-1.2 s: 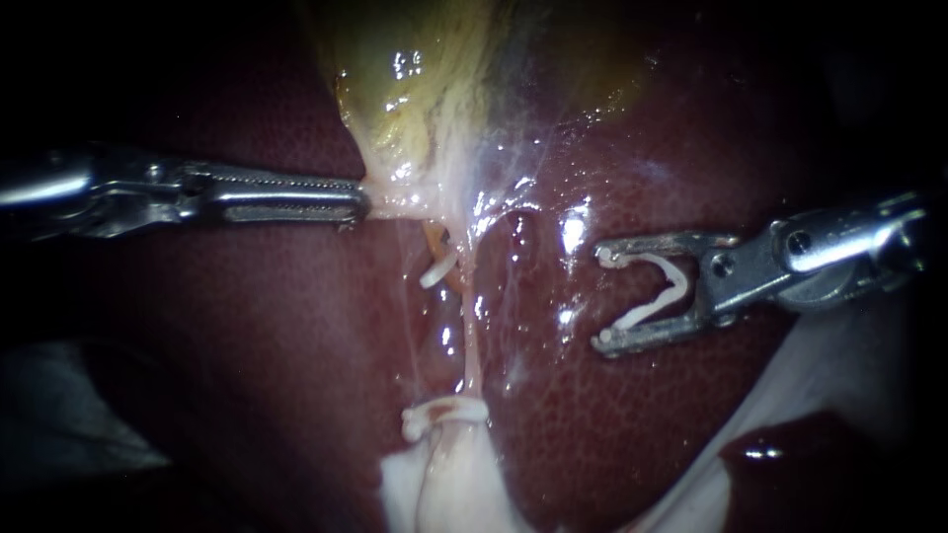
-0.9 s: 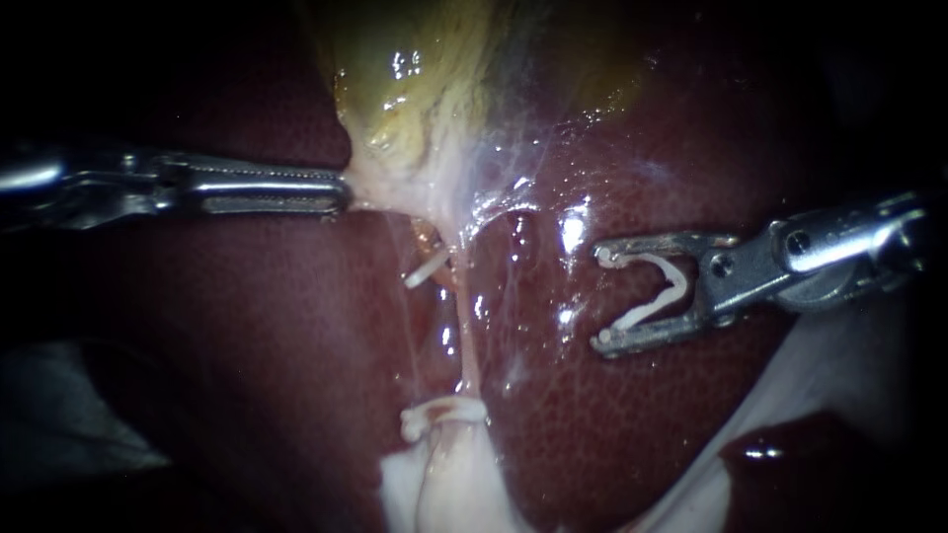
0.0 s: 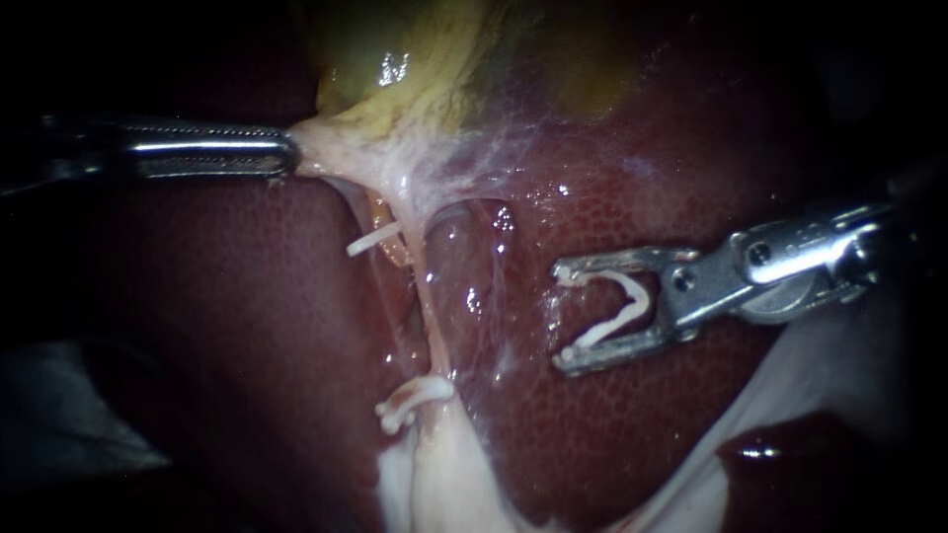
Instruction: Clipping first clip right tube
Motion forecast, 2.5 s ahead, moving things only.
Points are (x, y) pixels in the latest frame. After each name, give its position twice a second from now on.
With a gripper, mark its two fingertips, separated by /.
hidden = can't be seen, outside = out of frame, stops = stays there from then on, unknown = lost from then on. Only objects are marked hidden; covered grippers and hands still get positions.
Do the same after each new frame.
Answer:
white surgical clip: (606, 312) (527, 329) (468, 341) (443, 358) (435, 381) (429, 385)
right gripper: (555, 271)/(555, 364) (483, 293)/(475, 375) (428, 310)/(417, 381) (398, 329)/(395, 398) (383, 359)/(386, 427) (375, 380)/(376, 411)

